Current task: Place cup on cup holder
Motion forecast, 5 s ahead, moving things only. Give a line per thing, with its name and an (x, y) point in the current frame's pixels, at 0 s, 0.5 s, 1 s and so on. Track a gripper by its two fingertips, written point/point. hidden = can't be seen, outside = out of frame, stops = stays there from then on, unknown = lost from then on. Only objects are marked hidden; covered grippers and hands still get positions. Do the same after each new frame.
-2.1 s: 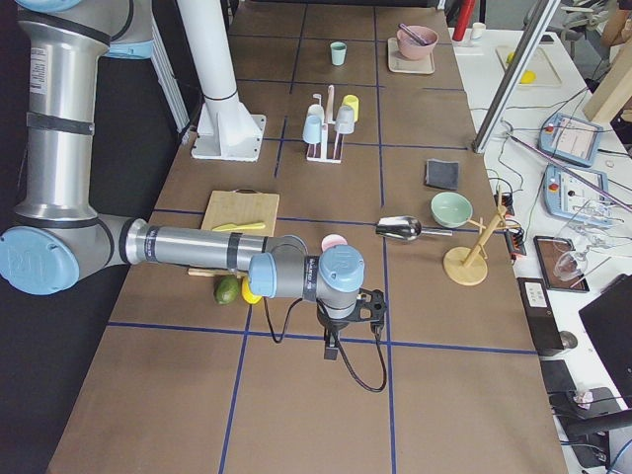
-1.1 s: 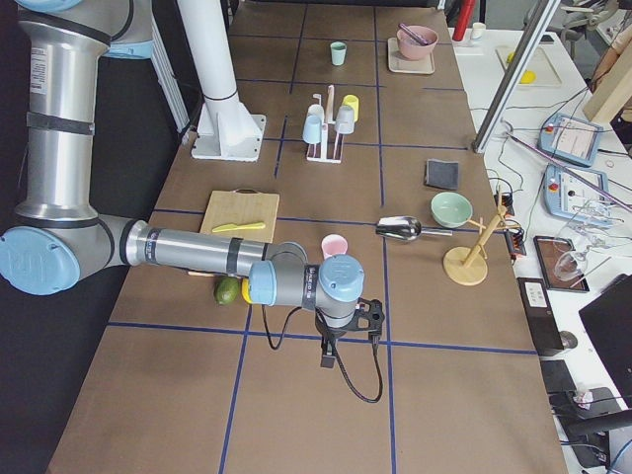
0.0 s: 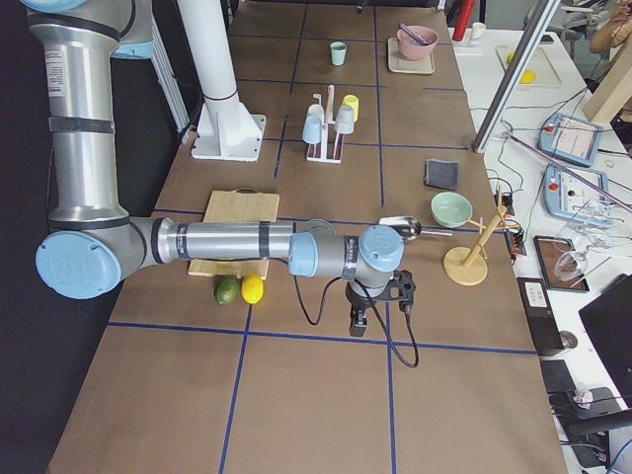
robot's left gripper: (366, 4)/(360, 13) (356, 32)/(349, 41) (350, 42)/(343, 51) (354, 46)/(348, 56) (358, 46)/(350, 55) (358, 47)/(349, 56) (355, 48)/(348, 57) (351, 49)/(345, 58) (347, 48)/(343, 58) (346, 49)/(342, 59) (342, 47)/(339, 58)
robot's right gripper: (354, 296)/(353, 330) (361, 270)/(363, 301) (381, 255)/(382, 285) (380, 247)/(379, 275) (367, 243)/(368, 269) (360, 240)/(359, 265) (350, 243)/(349, 268) (345, 245)/(343, 269) (343, 244)/(341, 269) (340, 242)/(338, 266) (336, 243)/(334, 268)

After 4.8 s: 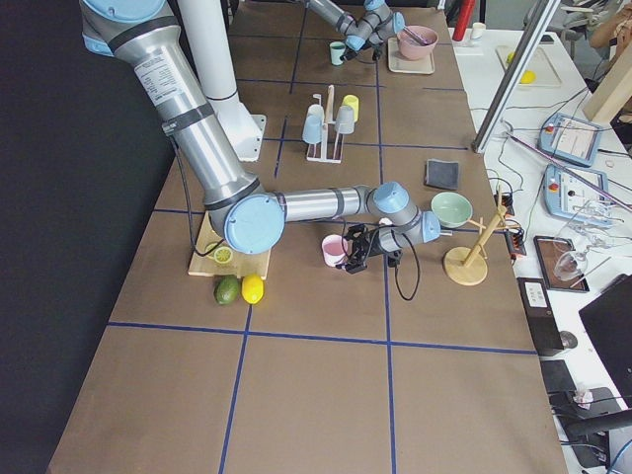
pink cup: (335, 250) (334, 251) (337, 246) (341, 239) (352, 231) (369, 221) (380, 212) (380, 206) (387, 196) (398, 184) hidden
mint green cup: (338, 53) (336, 52) (335, 53) (334, 54) (338, 53) (346, 49) (355, 49) (368, 55) (366, 57) (355, 56) (338, 58)
robot's left gripper: (344, 48)/(340, 59) (339, 46)/(336, 58) (338, 47)/(335, 58) (336, 49)/(333, 60) (334, 52)/(333, 60) (342, 47)/(340, 54) (360, 47)/(355, 52) (377, 56)/(369, 59) (380, 62)/(368, 63) (366, 60)/(351, 61) (338, 60)/(321, 60)
robot's right gripper: (337, 242)/(336, 266) (333, 245)/(331, 269) (329, 247)/(327, 264) (335, 240)/(335, 258) (351, 226)/(354, 244) (367, 217)/(373, 236) (381, 205)/(390, 224) (377, 193)/(390, 209) (383, 189)/(400, 201) (391, 172)/(410, 181) (400, 157)/(419, 166)

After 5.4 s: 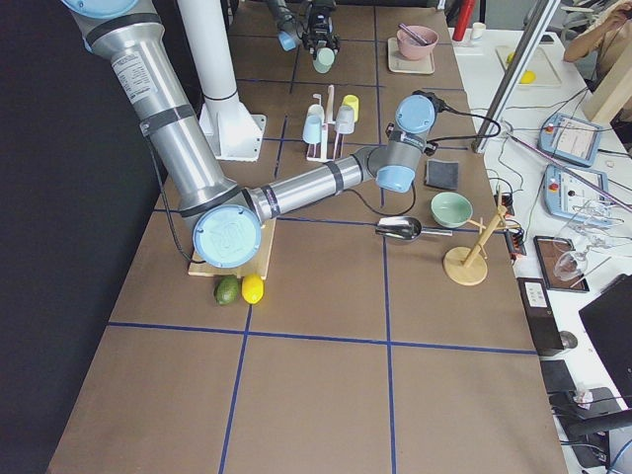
mint green cup: (324, 60) (327, 66) (325, 71) (323, 76) (320, 81) (320, 85) (318, 87) (317, 93) (316, 99) stops
robot's left gripper: (334, 60)/(317, 59) (336, 66)/(320, 65) (336, 65)/(319, 64) (328, 75)/(312, 73) (329, 80)/(312, 78) (329, 85)/(313, 83) (327, 86)/(311, 84) (329, 85)/(311, 83) (331, 83)/(309, 81) (342, 67)/(319, 65) (362, 45)/(340, 46)
robot's right gripper: (400, 143)/(420, 151) (389, 123)/(408, 131) (371, 104)/(389, 112) (363, 92)/(381, 99) (356, 91)/(374, 95) (354, 93)/(372, 95) (342, 99)/(359, 101) (335, 105)/(352, 107) (332, 106)/(350, 109) (329, 108)/(352, 111) (339, 105)/(362, 109)

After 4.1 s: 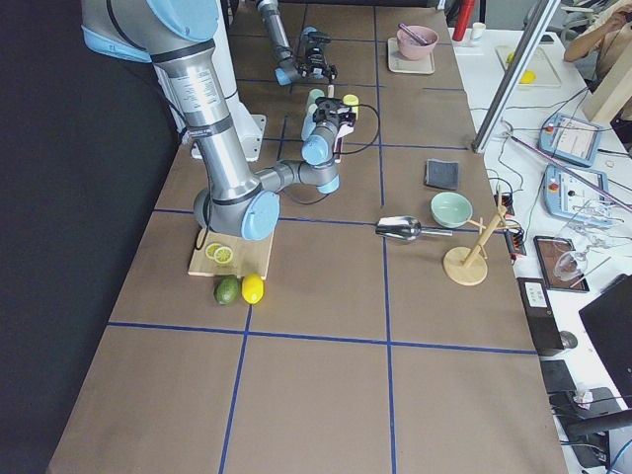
robot's left gripper: (331, 82)/(309, 80) (347, 61)/(324, 60) (367, 42)/(346, 44) (377, 37)/(362, 43) (376, 42)/(365, 50) (364, 39)/(353, 47) (363, 11)/(355, 20) outside outside stops
robot's right gripper: (331, 107)/(350, 109) (329, 108)/(352, 110) (343, 104)/(367, 108) (361, 104)/(385, 109) (371, 118)/(394, 127) (381, 142)/(400, 154) (382, 164)/(399, 180) (378, 181)/(394, 198) (378, 207)/(392, 229) (371, 255)/(378, 284) (357, 293)/(358, 327)

